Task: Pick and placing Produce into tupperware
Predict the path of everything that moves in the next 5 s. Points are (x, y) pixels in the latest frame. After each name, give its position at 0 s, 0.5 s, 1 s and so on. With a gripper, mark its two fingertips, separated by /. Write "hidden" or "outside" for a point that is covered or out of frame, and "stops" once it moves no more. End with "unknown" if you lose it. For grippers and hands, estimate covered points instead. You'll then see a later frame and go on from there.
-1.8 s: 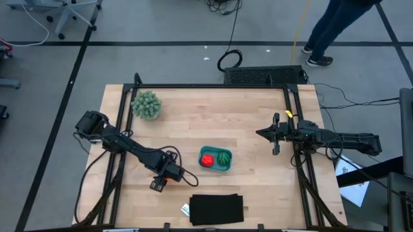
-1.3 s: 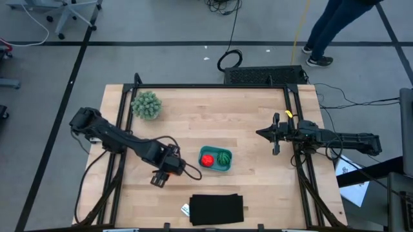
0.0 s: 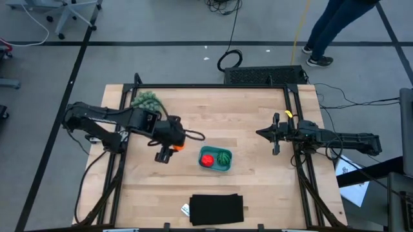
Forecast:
orange toy fruit: (178, 144) (196, 134) (200, 131) (211, 140) (216, 155) (216, 163) (217, 164) (216, 164) (215, 164) (214, 165) hidden
robot's left gripper: (181, 138)/(178, 150) (197, 128)/(197, 140) (203, 126)/(201, 138) (213, 135)/(211, 147) (218, 151)/(215, 162) (219, 159)/(214, 169) (221, 159)/(216, 169) (219, 159)/(215, 169) stops

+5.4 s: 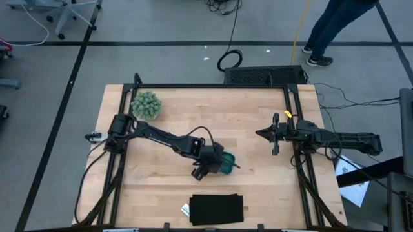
robot's left gripper: (219, 161)/(212, 170) (218, 161)/(212, 169) (221, 158)/(214, 167) (223, 156)/(216, 165) (219, 146)/(213, 156) (207, 139)/(207, 139) (199, 125)/(199, 125) (200, 125)/(200, 125) (193, 121)/(193, 121) (179, 127)/(179, 127) (185, 139)/(185, 139)

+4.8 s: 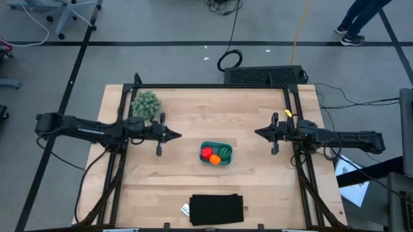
robot's left gripper: (181, 136)/(181, 136) (188, 141)/(188, 141) (194, 147)/(194, 147) (196, 150)/(196, 150) (200, 152)/(200, 152) (201, 155)/(201, 155) (200, 155)/(200, 155) (197, 153)/(197, 153) (190, 146)/(190, 146) (176, 139)/(176, 139) (174, 129)/(174, 129)
robot's right gripper: (255, 130)/(255, 130) (252, 136)/(252, 136) (248, 142)/(248, 142) (246, 140)/(246, 140) (246, 140)/(246, 140) (246, 140)/(246, 140) (246, 140)/(246, 140) (247, 139)/(247, 139) (249, 138)/(249, 138) (250, 136)/(250, 136) (250, 132)/(250, 132)

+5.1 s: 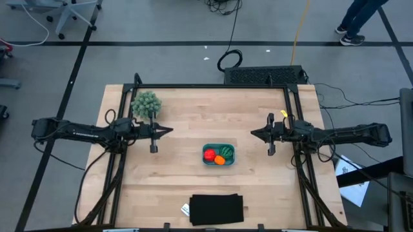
robot's left gripper: (173, 130)/(173, 130) (171, 130)/(171, 130) (169, 131)/(169, 131) (166, 133)/(166, 133) (162, 134)/(162, 134) (162, 137)/(162, 137) (163, 138)/(163, 138) (164, 137)/(164, 137) (164, 136)/(164, 136) (165, 132)/(165, 133) (165, 131)/(165, 132)
robot's right gripper: (251, 131)/(251, 131) (253, 131)/(253, 131) (253, 131)/(253, 131) (256, 132)/(256, 132) (260, 130)/(260, 130) stops

